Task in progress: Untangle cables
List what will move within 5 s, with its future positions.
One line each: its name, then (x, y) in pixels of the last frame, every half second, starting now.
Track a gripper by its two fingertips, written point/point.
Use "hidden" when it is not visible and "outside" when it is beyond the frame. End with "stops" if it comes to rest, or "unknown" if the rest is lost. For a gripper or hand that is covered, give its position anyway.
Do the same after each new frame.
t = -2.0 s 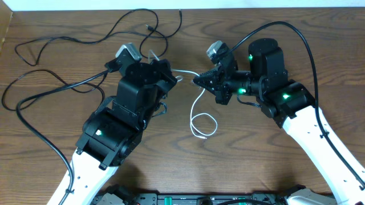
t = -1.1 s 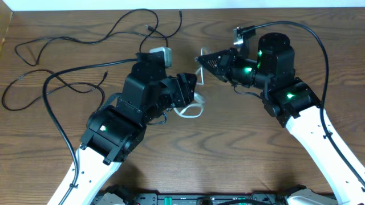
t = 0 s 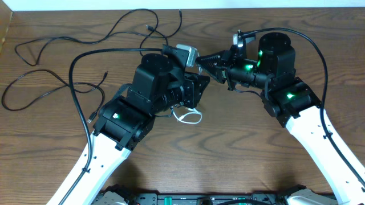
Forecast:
white cable: (192, 100) (197, 99) (194, 97) (190, 96) (165, 105) (126, 122) (98, 136) (81, 140) (63, 137) (52, 133) (47, 127)
robot's left gripper: (200, 76)/(209, 79) (199, 75)/(206, 77) (202, 75)/(203, 76) (197, 74)/(199, 74) (178, 80)/(179, 80) (113, 93)/(114, 92) (60, 107)/(61, 106) (38, 117)/(38, 116) (19, 125)/(19, 124) (5, 130)/(5, 129) outside
robot's right gripper: (197, 60)/(197, 60) (197, 61)/(197, 61) (195, 63)/(195, 63) (206, 54)/(212, 60) (218, 60)/(234, 71) (224, 61)/(242, 73) (224, 62)/(243, 74) (225, 62)/(244, 74) (226, 62)/(245, 74) stops

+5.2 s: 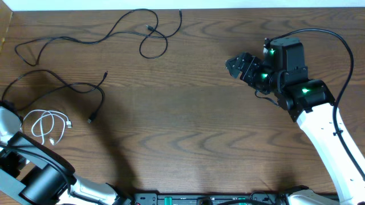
white cable: (46, 124) (56, 126) (57, 128) (58, 129) (59, 130) (37, 139) (25, 144) stops
robot's left gripper: outside (27, 113)/(33, 101) (42, 116)/(48, 104) (38, 127)/(45, 115) (46, 125)/(48, 121) (11, 136)/(12, 136) outside outside/(14, 130) outside/(17, 73) (116, 72)/(144, 69) (96, 108)/(131, 108)
robot's right gripper: (228, 62)/(247, 74) (227, 64)/(247, 76) (227, 66)/(248, 77) (227, 66)/(250, 77) (227, 63)/(250, 74) (227, 64)/(250, 74) (229, 63)/(252, 74) (229, 64)/(252, 75) (229, 72)/(254, 82) (249, 78)/(276, 85) (275, 101)/(308, 106)

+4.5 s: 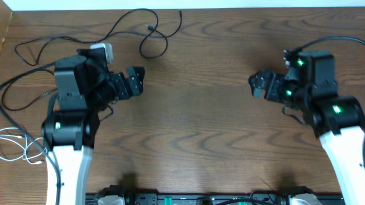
robot's left gripper: (116, 72)/(144, 70) (96, 109)/(132, 109) (98, 114)/(133, 113) stops
robot's right gripper: (250, 79)/(278, 86) (275, 102)/(308, 107) (274, 116)/(307, 122) (273, 121)/(307, 127) (273, 121)/(307, 127) (274, 121)/(307, 128) (279, 123)/(313, 130) (286, 126)/(320, 134) (295, 132)/(332, 139) (284, 115)/(319, 117) (279, 109)/(312, 110)

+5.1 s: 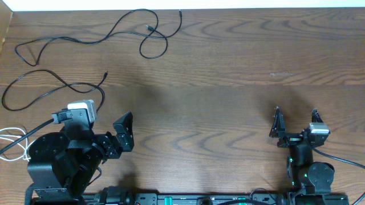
robot's left gripper: (98, 114)/(133, 113) (98, 114)/(133, 113) (98, 114)/(133, 113) (98, 114)/(133, 113) (98, 114)/(133, 113) (98, 114)/(133, 113) (100, 120)/(134, 118) (108, 126)/(139, 127) (112, 114)/(142, 117) (109, 114)/(138, 114) (105, 116)/(135, 115)

